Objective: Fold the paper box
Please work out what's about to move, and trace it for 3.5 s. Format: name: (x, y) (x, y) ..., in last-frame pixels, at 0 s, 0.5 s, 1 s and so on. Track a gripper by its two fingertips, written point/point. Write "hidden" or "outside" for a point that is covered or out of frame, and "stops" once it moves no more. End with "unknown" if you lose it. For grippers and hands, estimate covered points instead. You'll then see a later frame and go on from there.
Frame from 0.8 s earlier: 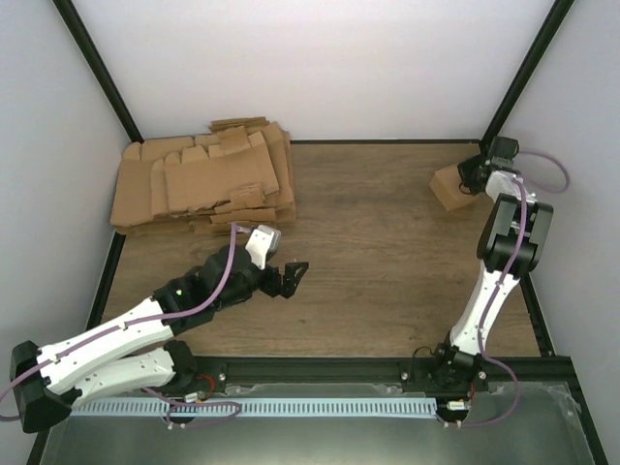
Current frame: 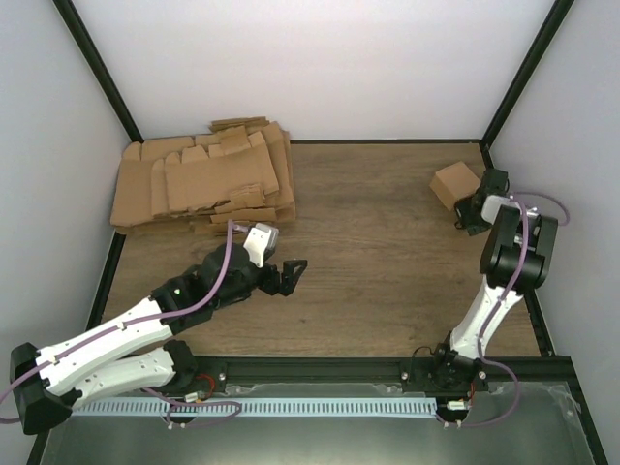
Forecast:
small brown cardboard box: (456, 186) (440, 152) stops
robot's left gripper: (275, 248)/(307, 263) (275, 246)/(307, 258) (251, 233)/(284, 235) (214, 221)/(253, 222) (166, 220)/(202, 212) (179, 209)/(214, 206) (171, 215)/(206, 212) (172, 214)/(206, 211)
robot's right gripper: (463, 217)/(463, 217) (447, 156)/(450, 160) (425, 191)/(441, 206) (398, 216)/(430, 217) (401, 219)/(434, 216) stops

